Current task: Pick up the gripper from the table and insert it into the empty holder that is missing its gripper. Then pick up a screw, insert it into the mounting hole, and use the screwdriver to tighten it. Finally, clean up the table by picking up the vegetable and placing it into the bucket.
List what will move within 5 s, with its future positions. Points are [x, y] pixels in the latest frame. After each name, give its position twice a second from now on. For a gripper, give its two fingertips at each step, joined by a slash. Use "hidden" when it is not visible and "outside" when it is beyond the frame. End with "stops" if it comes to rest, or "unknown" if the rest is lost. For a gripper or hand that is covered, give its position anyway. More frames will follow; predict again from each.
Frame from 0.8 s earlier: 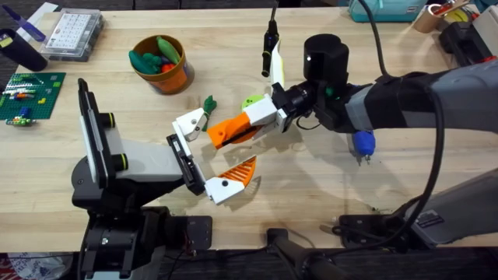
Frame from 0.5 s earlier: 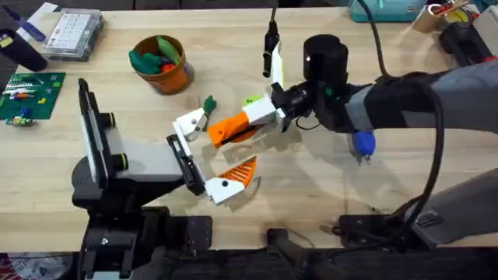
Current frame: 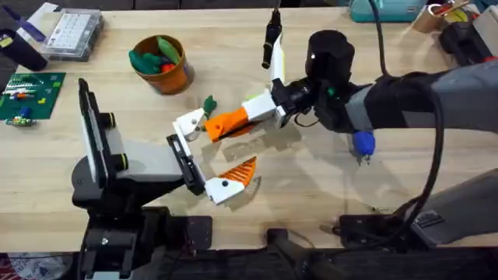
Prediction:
orange gripper finger piece: [227, 125] [223, 123] [221, 122] [217, 122] [214, 121] [220, 125] [221, 127] [218, 128] [220, 134] [227, 144] [226, 142]
left gripper: [205, 114]/[256, 156] [205, 114]/[256, 156] [204, 112]/[255, 154] [201, 111]/[254, 151] [199, 110]/[252, 150] [206, 116]/[255, 162] [212, 121]/[258, 172] [229, 121]/[257, 170] [245, 129]/[259, 180] [254, 142]/[261, 197] [253, 140]/[261, 192]
right gripper: [223, 126]/[229, 136] [218, 124]/[223, 135] [215, 124]/[220, 134] [211, 123]/[216, 133] [208, 122]/[214, 132] [213, 126]/[219, 135] [213, 126]/[219, 136] [208, 128]/[213, 138] [201, 127]/[207, 135] [201, 116]/[210, 125] [219, 107]/[229, 120]

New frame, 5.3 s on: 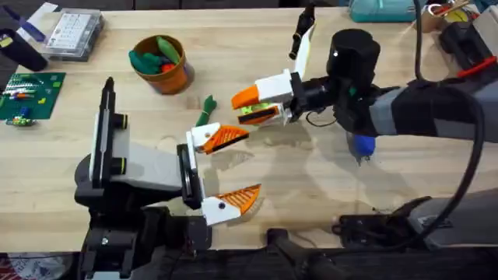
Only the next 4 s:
orange gripper finger piece: [223, 137] [217, 130] [215, 129] [212, 127] [208, 125] [208, 125] [209, 126] [212, 127] [213, 128]
left gripper: [249, 133]/[261, 184] [242, 123]/[259, 170] [239, 122]/[259, 168] [236, 120]/[258, 164] [232, 117]/[256, 159] [231, 116]/[255, 158] [233, 118]/[256, 161] [235, 120]/[257, 164] [237, 121]/[258, 167]
right gripper: [233, 107]/[239, 121] [230, 114]/[237, 127] [230, 123]/[235, 128] [225, 122]/[231, 127] [220, 121]/[226, 127] [218, 119]/[224, 125] [216, 119]/[222, 126] [214, 120]/[220, 127] [212, 121]/[219, 128]

